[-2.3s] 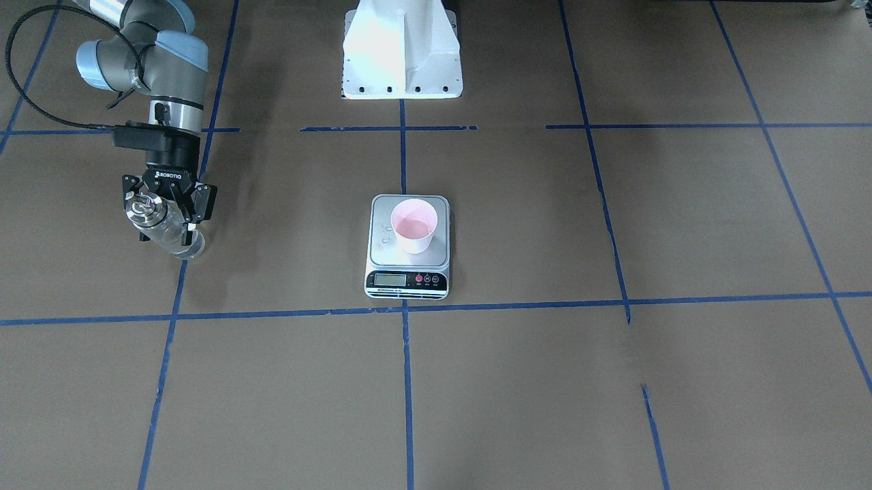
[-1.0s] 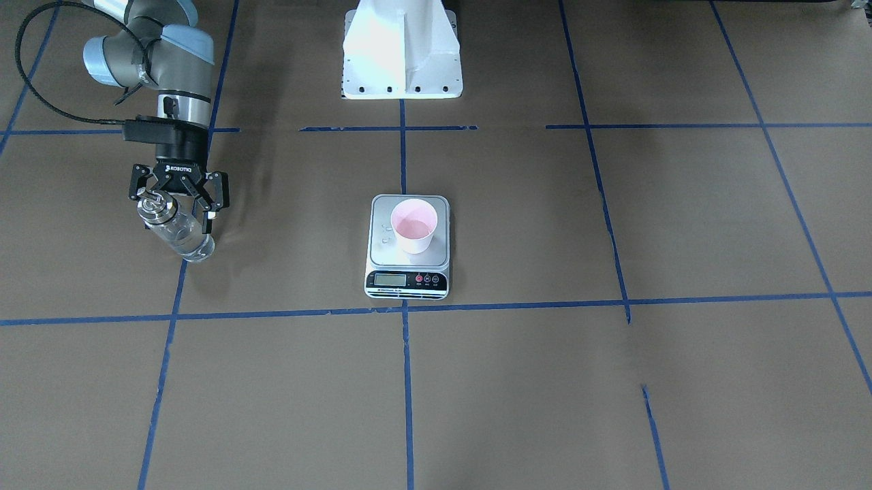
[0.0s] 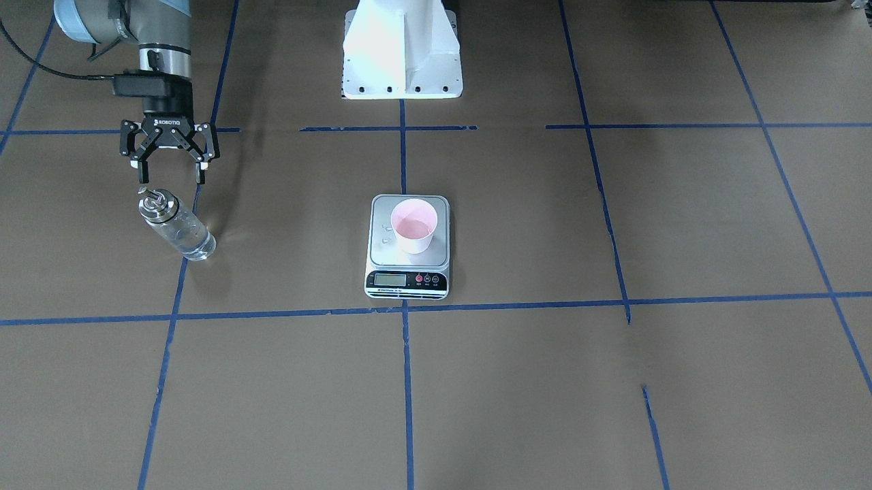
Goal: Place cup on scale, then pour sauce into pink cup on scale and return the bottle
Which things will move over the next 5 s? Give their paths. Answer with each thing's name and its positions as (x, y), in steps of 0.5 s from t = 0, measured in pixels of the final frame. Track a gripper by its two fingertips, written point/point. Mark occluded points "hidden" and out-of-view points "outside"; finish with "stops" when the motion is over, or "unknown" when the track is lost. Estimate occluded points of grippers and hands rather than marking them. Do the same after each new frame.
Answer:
robot's right gripper: (200, 186)/(148, 185) (161, 144)/(103, 145) (118, 142)/(53, 140) (49, 149)/outside outside outside outside outside outside outside outside

